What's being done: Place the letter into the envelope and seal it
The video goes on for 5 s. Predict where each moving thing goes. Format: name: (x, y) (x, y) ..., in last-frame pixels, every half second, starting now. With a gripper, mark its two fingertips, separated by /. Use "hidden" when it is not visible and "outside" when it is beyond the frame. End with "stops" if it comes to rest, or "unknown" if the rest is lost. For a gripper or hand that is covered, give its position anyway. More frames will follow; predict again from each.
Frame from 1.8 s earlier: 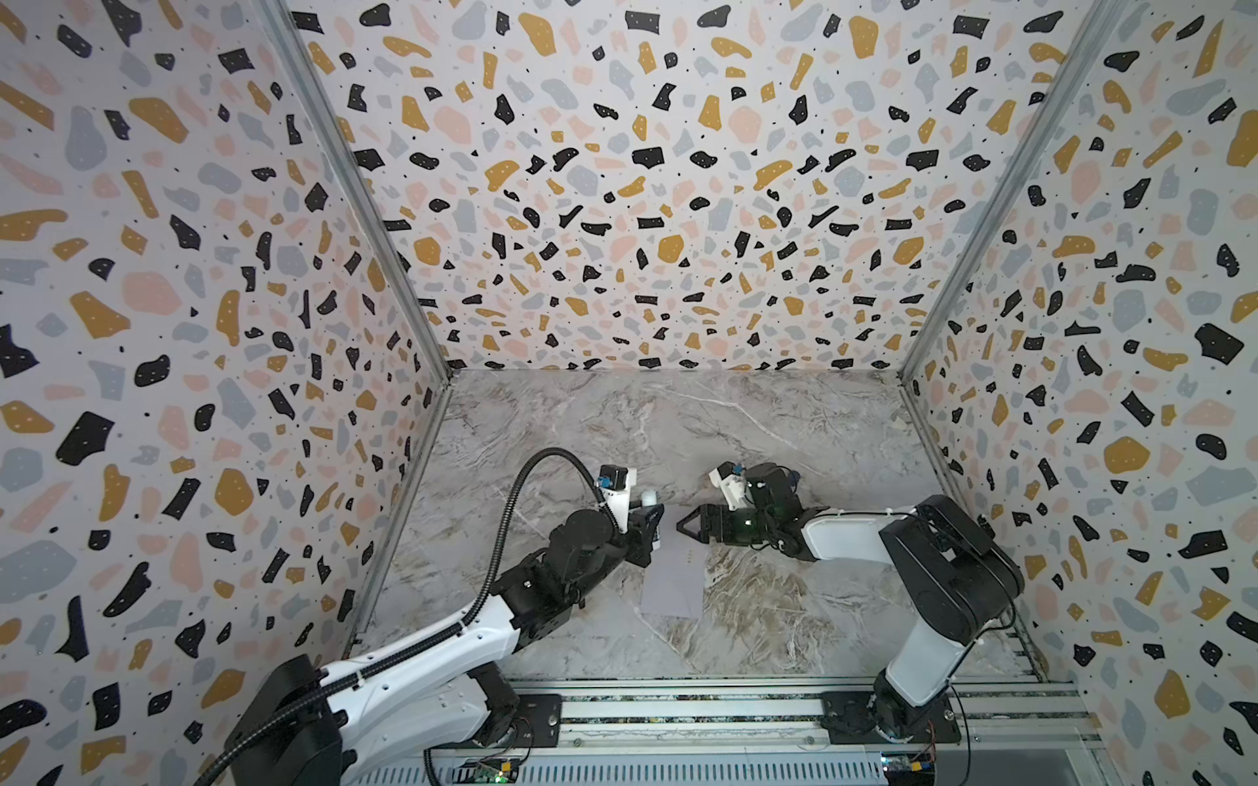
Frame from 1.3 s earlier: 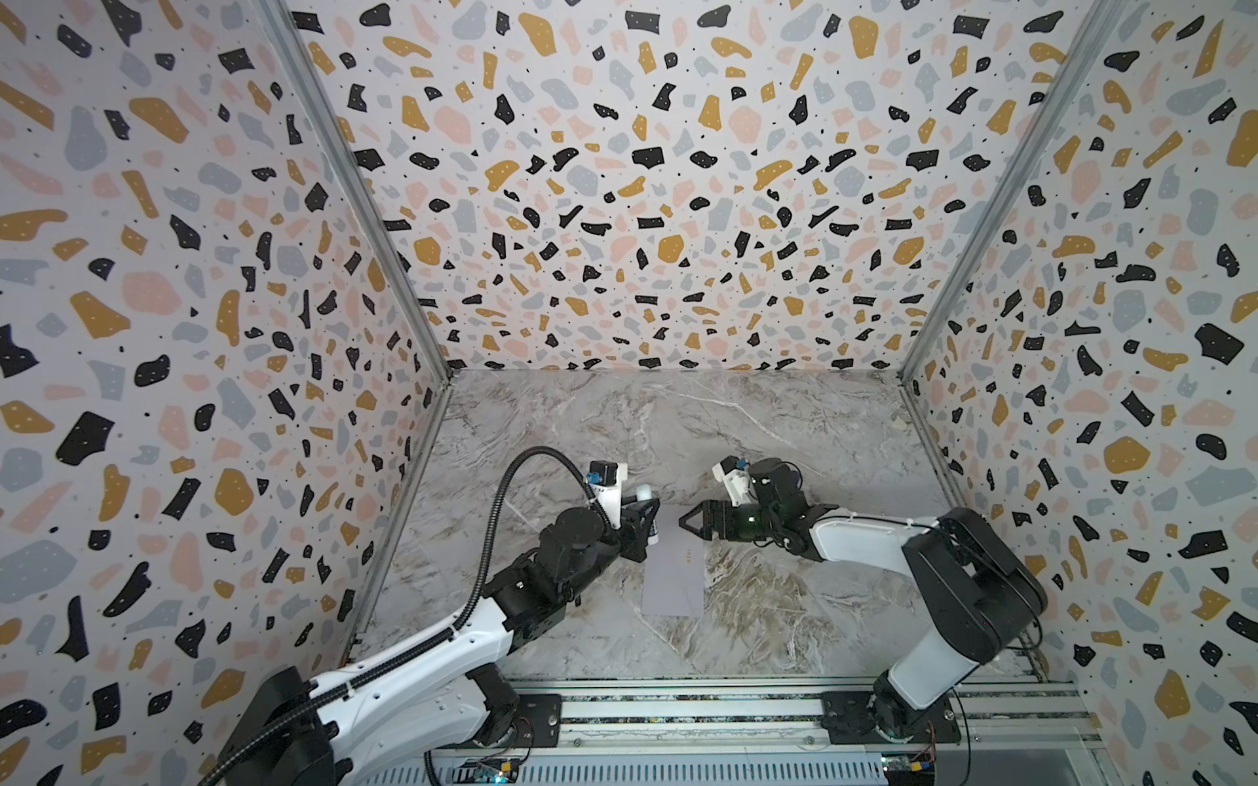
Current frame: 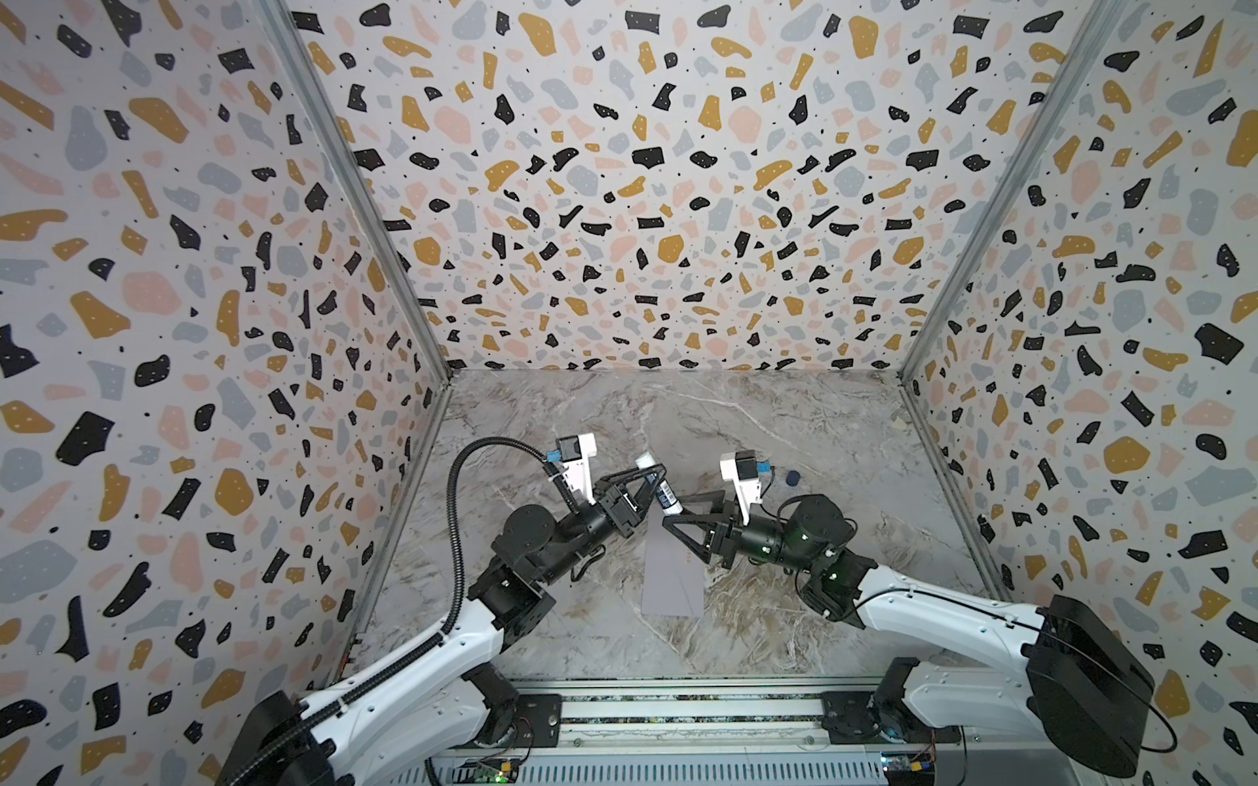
robot's right gripper: (666, 515)/(671, 500) (667, 507)/(669, 501) (655, 500)/(661, 495) (648, 497)/(660, 489) (649, 496)/(661, 488) (658, 519)/(692, 478) (681, 525)/(685, 499) (674, 521)/(673, 507) (669, 513)/(669, 504) (666, 508)/(666, 503) (661, 500)/(664, 495)

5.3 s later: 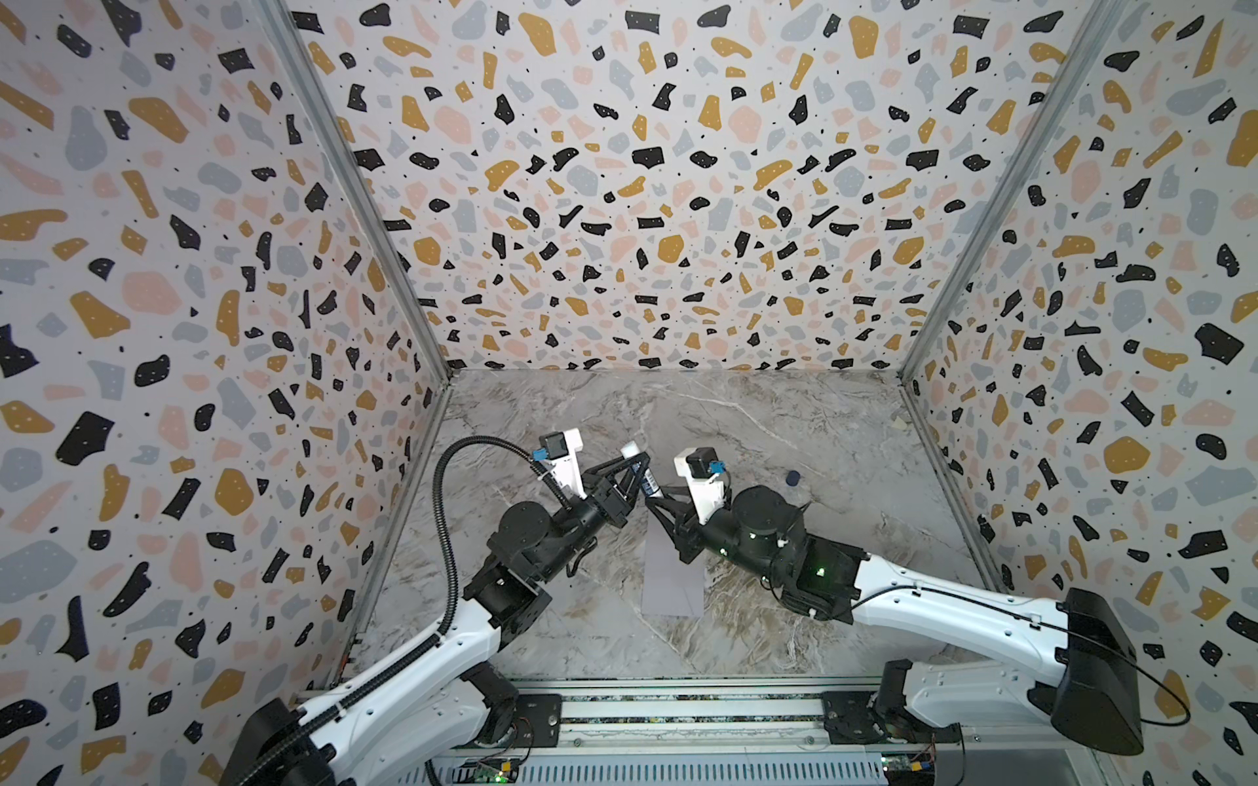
robot's left gripper: (641, 457)/(648, 458) (636, 457)/(643, 457) (653, 467)/(660, 469) (663, 469)/(668, 474) (666, 470)/(670, 476) (664, 469)/(672, 480) (665, 469)/(672, 479) (667, 469)/(672, 474) (668, 471)/(672, 475) (666, 470)/(671, 474) (657, 461)/(664, 464)
robot's right gripper: (647, 493)/(656, 486) (647, 485)/(658, 479) (663, 498)/(699, 466) (673, 509)/(682, 481) (672, 505)/(674, 495) (676, 501)/(677, 492) (672, 507)/(673, 497) (670, 509)/(670, 500) (676, 516)/(676, 504) (678, 515)/(677, 508) (657, 502)/(664, 493)

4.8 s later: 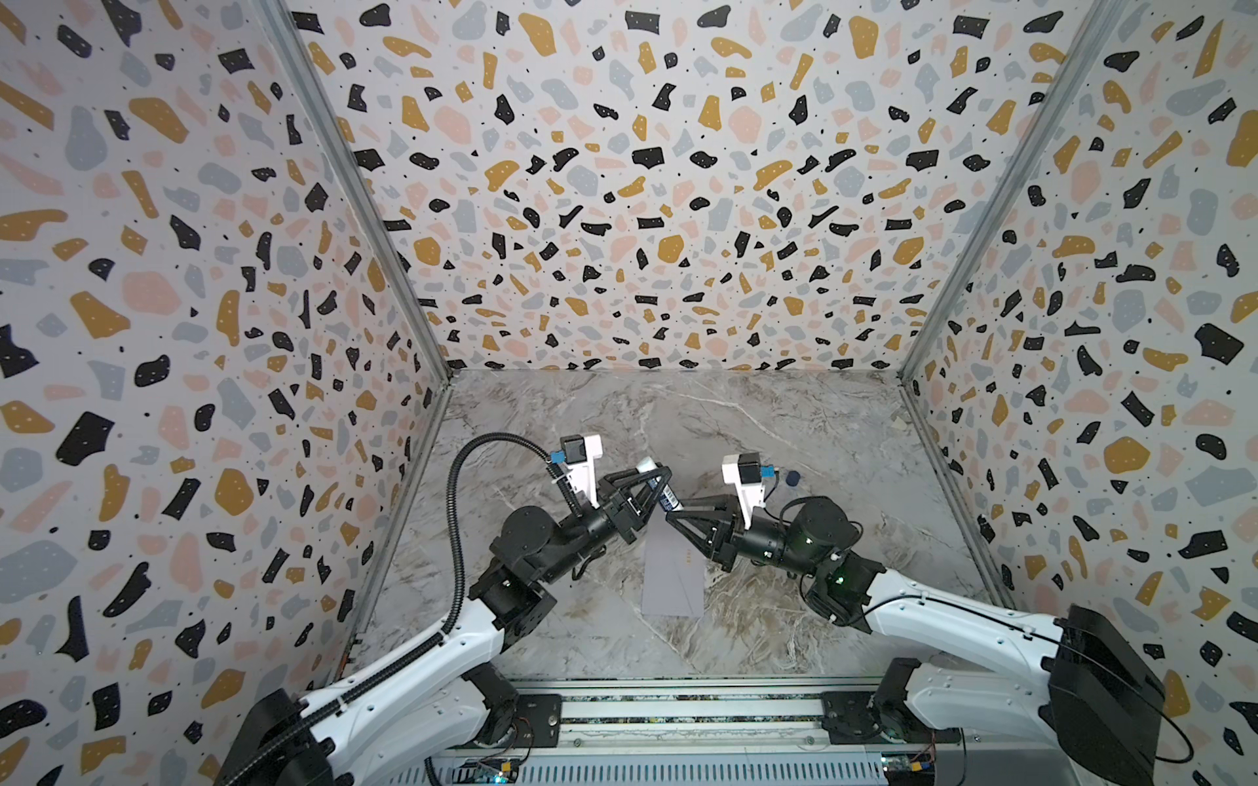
robot's right gripper: (667, 510)/(671, 502) (649, 489)/(661, 481) (645, 491)/(671, 473) (672, 517)/(687, 488) (666, 522)/(669, 506) (668, 512)/(670, 505) (658, 493)/(667, 485) (661, 480)/(671, 475) (663, 494)/(698, 463) (690, 538)/(715, 492) (679, 555)/(699, 508)

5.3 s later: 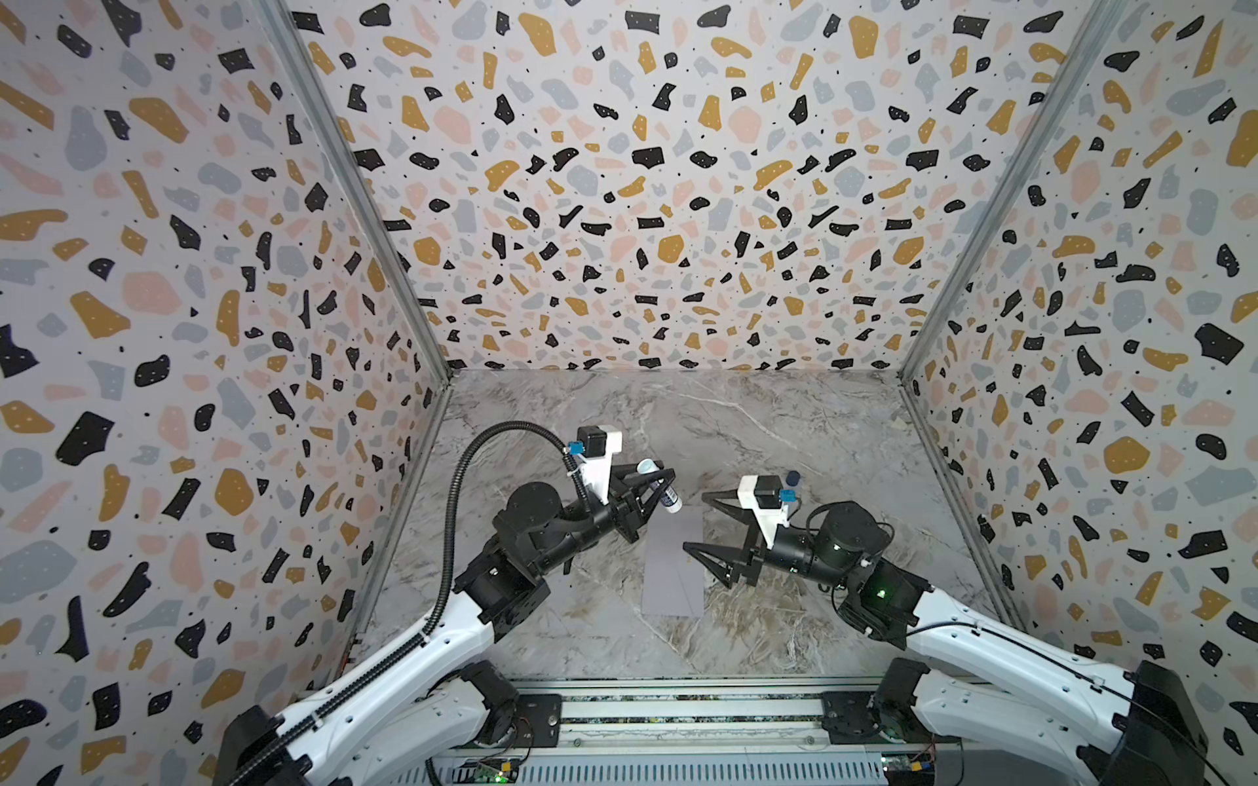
robot's right gripper: (686, 539)/(703, 496) (688, 522)/(694, 495) (688, 514)/(689, 496) (686, 509)/(686, 502) (681, 499)/(685, 490) (665, 477)/(676, 470) (672, 476)/(683, 470) (671, 485)/(706, 456) (685, 510)/(696, 480) (682, 511)/(686, 495) (684, 503)/(687, 494)

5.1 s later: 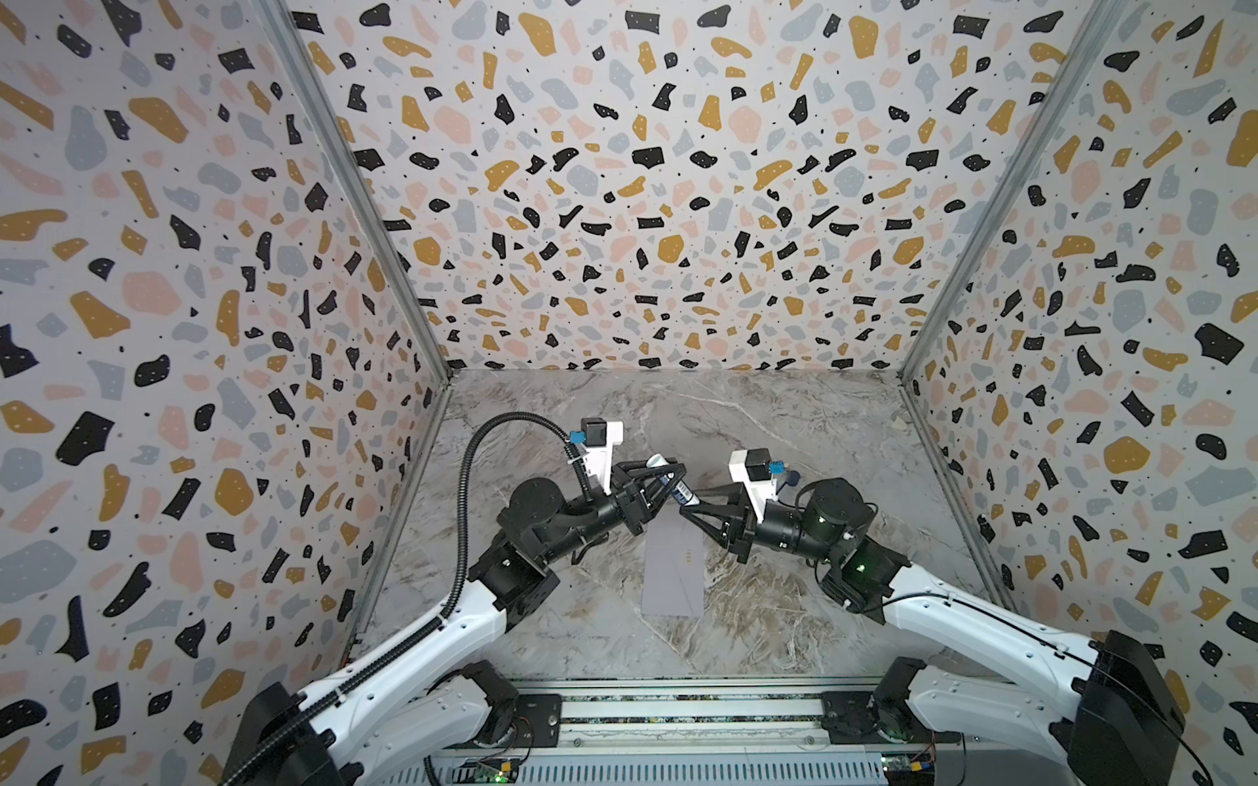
white and blue glue stick: (674, 483) (670, 477) (669, 477) (666, 473) (664, 470) (660, 469) (659, 468) (657, 465) (664, 474) (663, 485) (637, 487)
robot's left gripper: (678, 465)/(684, 470) (675, 461)/(681, 465) (673, 459)/(679, 463) (670, 457)/(677, 460) (667, 454)/(674, 458) (664, 452)/(672, 456) (662, 454)/(670, 457) (659, 450)/(667, 452) (658, 451)/(667, 454) (665, 467)/(673, 474) (641, 470)/(651, 481)
robot's right gripper: (683, 503)/(687, 493) (676, 498)/(683, 488) (673, 497)/(681, 487) (669, 494)/(678, 484) (665, 490)/(676, 481) (664, 487)/(674, 478) (663, 486)/(674, 478) (661, 480)/(672, 474) (655, 483)/(671, 473) (664, 515)/(701, 473) (693, 530)/(724, 485)

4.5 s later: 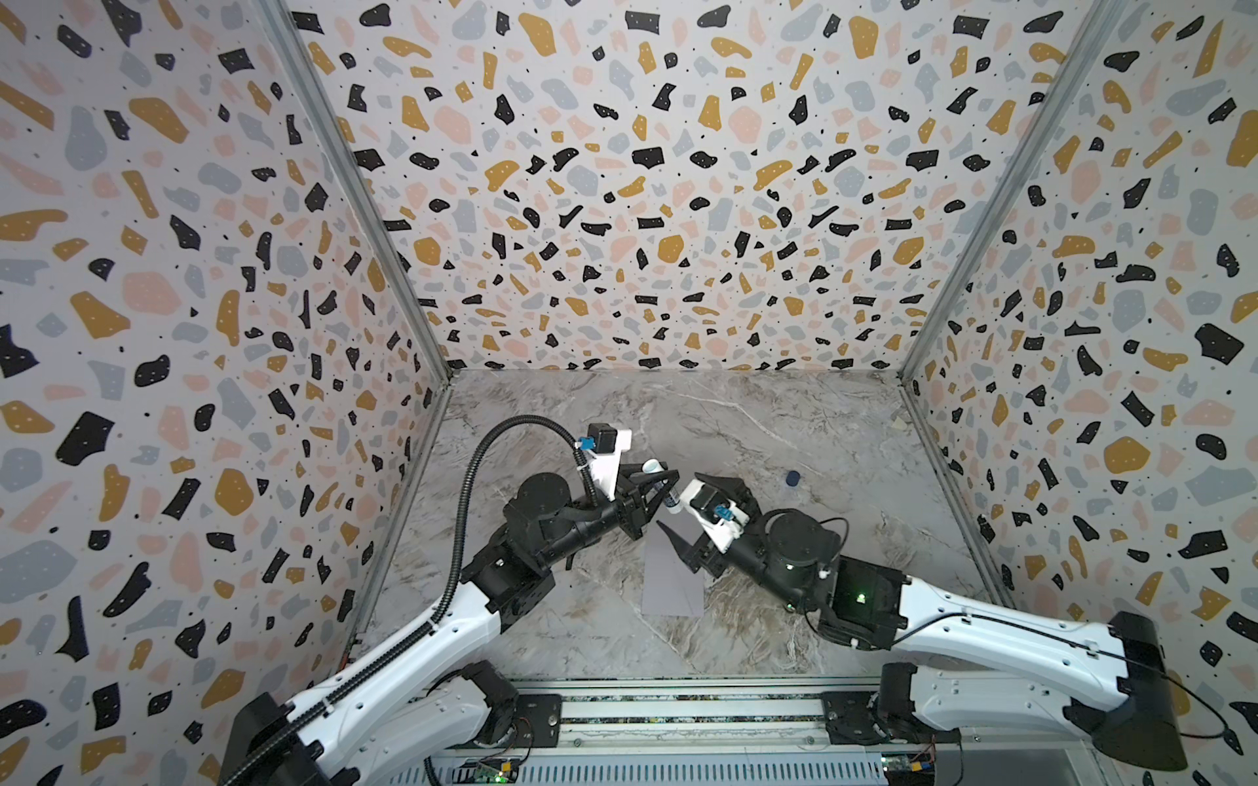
white and blue glue stick: (664, 485) (639, 487) (634, 486) (652, 491) (666, 499) (669, 498) (678, 492) (689, 484) stops
robot's left gripper: (667, 467)/(676, 473) (641, 469)/(651, 480) (642, 472)/(652, 483) (660, 473)/(669, 481) (674, 484)/(682, 491) (681, 485)/(688, 493) (684, 484)/(691, 491) (673, 468)/(690, 489) (673, 465)/(688, 485) (686, 471)/(697, 485) (693, 476)/(699, 483)
robot's right gripper: (659, 515)/(695, 473) (694, 529)/(725, 484) (686, 544)/(712, 497) (679, 541)/(701, 492) (668, 531)/(683, 498) (668, 515)/(673, 502) (667, 513)/(671, 502) (686, 496)/(692, 486) (698, 480)/(703, 471) (683, 492)/(687, 483) (681, 496)/(685, 487)

